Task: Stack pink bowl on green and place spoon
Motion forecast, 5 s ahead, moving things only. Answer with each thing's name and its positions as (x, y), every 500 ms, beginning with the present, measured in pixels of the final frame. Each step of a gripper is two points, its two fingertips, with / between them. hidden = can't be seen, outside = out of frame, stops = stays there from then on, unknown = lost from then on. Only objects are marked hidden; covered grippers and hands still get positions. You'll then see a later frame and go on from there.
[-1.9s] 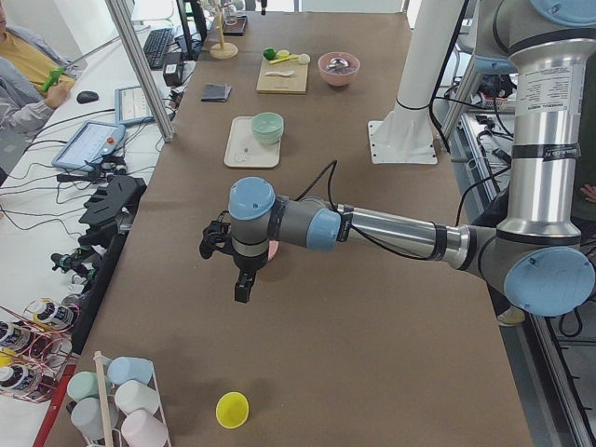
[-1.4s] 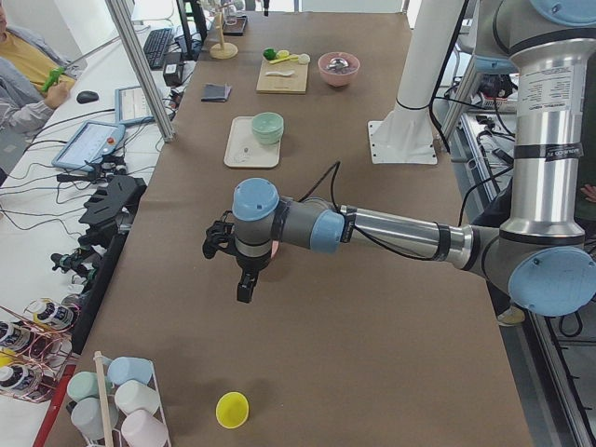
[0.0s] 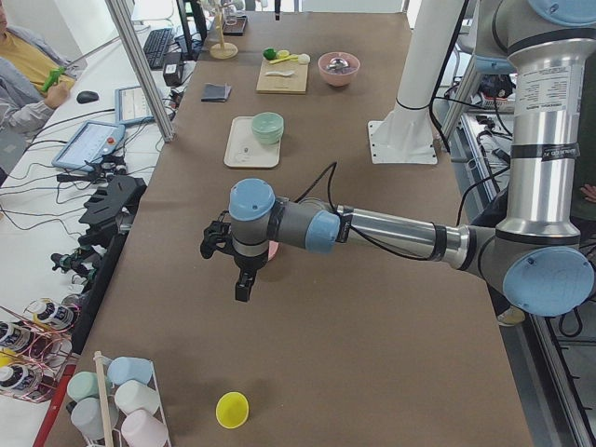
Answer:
small pink bowl: (260, 250) (260, 250) (260, 250) (260, 250) (260, 250) (257, 226) (251, 180) hidden hidden hidden (264, 114)
left gripper: (240, 301)/(244, 298) (236, 289)/(239, 286) (234, 279)/(238, 276) (237, 274)/(242, 270) (241, 268)/(246, 264) (240, 245)/(245, 241) (236, 193)/(241, 188) (245, 153)/(249, 150) (248, 142)/(252, 138) (251, 131)/(255, 127) (253, 127)/(257, 123)
right gripper: (277, 20)/(278, 20) (274, 31)/(276, 30) (272, 38)/(275, 38) (273, 42)/(276, 41) (273, 45)/(276, 44) (273, 52)/(276, 51) (271, 64)/(274, 62) (273, 72)/(275, 69) stops

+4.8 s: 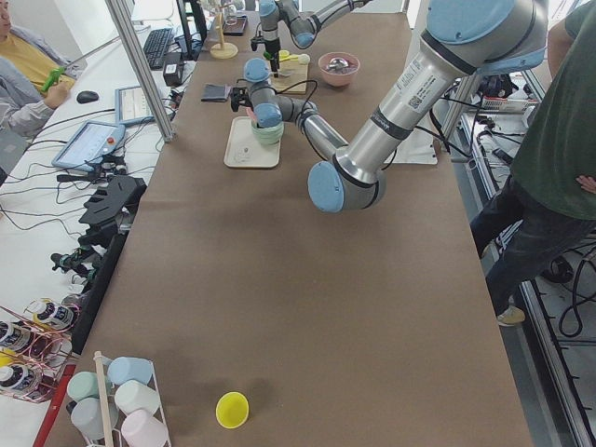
white spoon: (280, 74) (278, 73) (275, 74) (267, 85) (260, 97) (262, 108) (263, 115) stops
left gripper: (253, 125)/(257, 121) (253, 131)/(257, 126) (252, 140)/(255, 135) (244, 181)/(249, 177) (237, 215)/(243, 211) (237, 217)/(242, 213) (233, 224)/(237, 220) (218, 248)/(223, 244) (211, 275)/(217, 271) (213, 291)/(218, 288) (211, 301)/(216, 297)
right gripper: (276, 77)/(277, 74) (274, 75)/(275, 73) (271, 75)/(273, 73) (263, 87)/(265, 84) (256, 97)/(258, 94) (255, 98)/(260, 95) (253, 83)/(259, 80) (254, 44)/(258, 41) (259, 29)/(262, 27) (264, 25)/(266, 23) (269, 24)/(270, 23)

